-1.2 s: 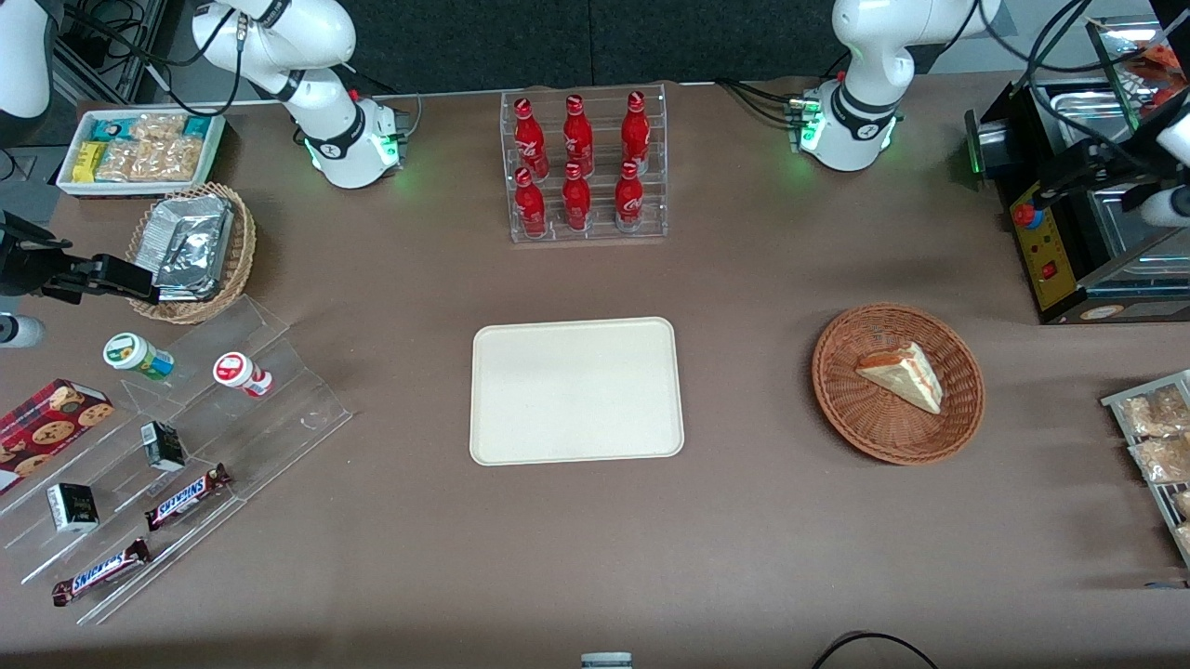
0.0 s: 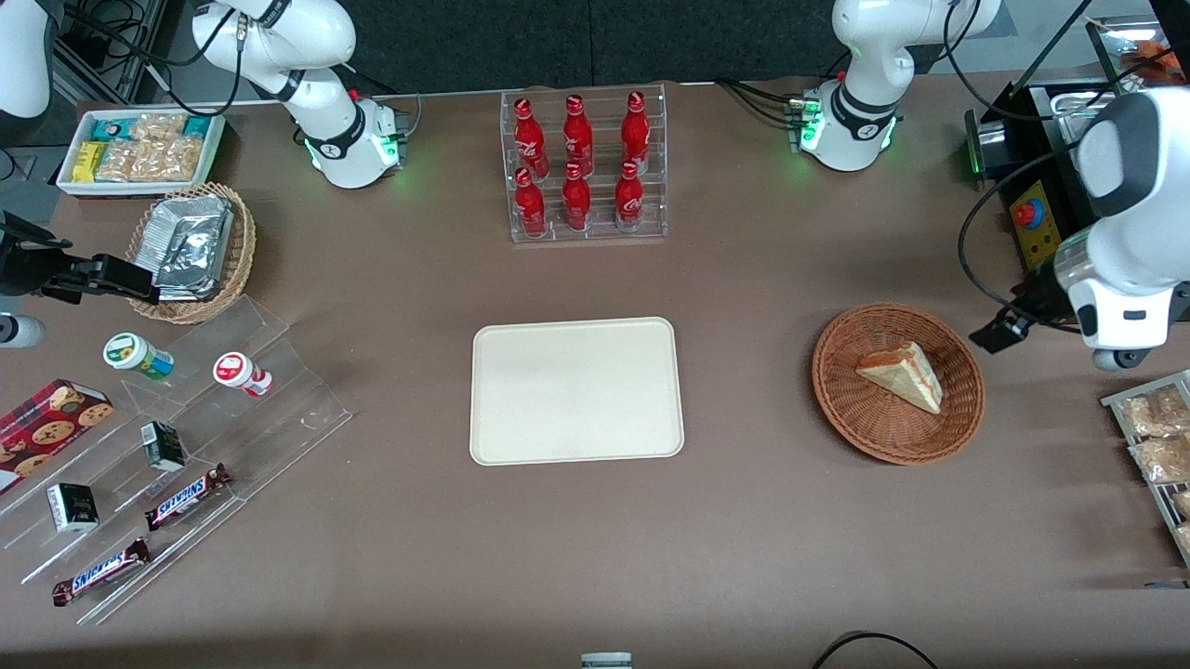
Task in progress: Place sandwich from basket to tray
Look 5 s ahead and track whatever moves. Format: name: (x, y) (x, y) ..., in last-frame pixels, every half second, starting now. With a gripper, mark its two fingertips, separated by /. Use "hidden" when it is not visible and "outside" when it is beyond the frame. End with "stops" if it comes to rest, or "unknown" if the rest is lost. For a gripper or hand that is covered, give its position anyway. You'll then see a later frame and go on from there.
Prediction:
triangular sandwich: (904, 375) (904, 375) (904, 375) (904, 375) (904, 375) (902, 377) (868, 363) (769, 372) (634, 401) (603, 398) (601, 385)
gripper: (977, 338)/(1015, 294) (953, 367)/(969, 319) (935, 373)/(943, 327) (918, 383)/(926, 338) (901, 385)/(909, 341) (898, 376)/(903, 356) (880, 347)/(884, 340) (739, 340)/(746, 334) (622, 369)/(630, 366) (598, 369)/(606, 367) (599, 362)/(606, 361)

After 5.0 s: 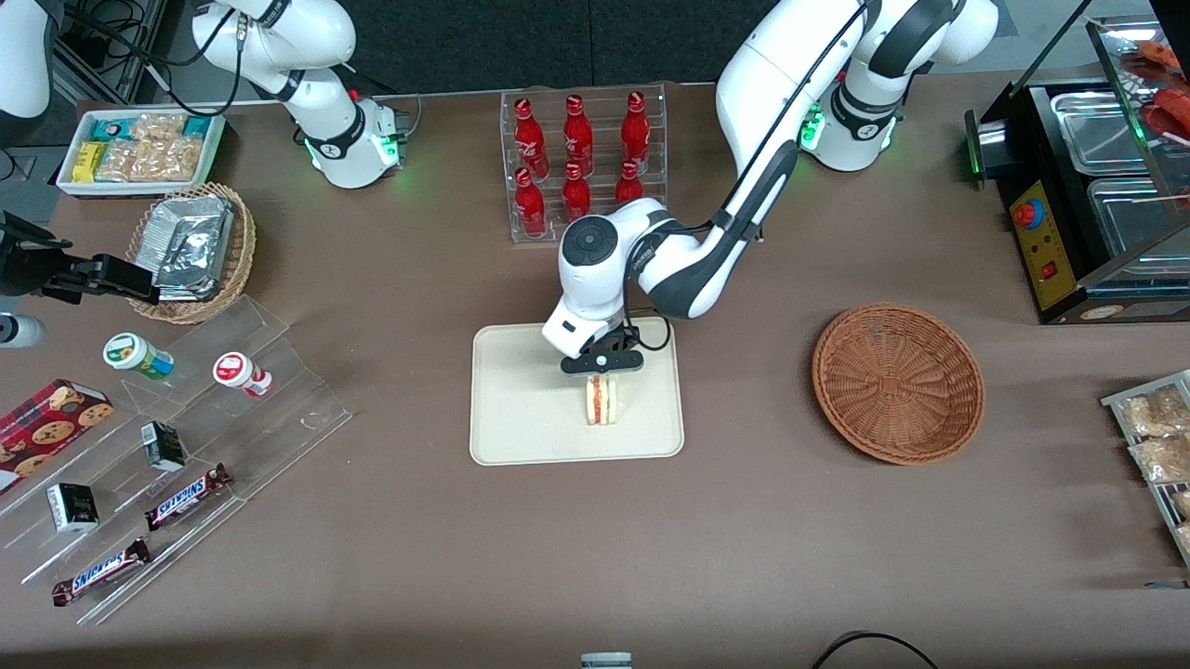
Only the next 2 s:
gripper: (598, 362)/(606, 361) (587, 365)/(610, 362) (608, 356)/(665, 341) (777, 346)/(835, 312) (950, 282)/(1018, 260)

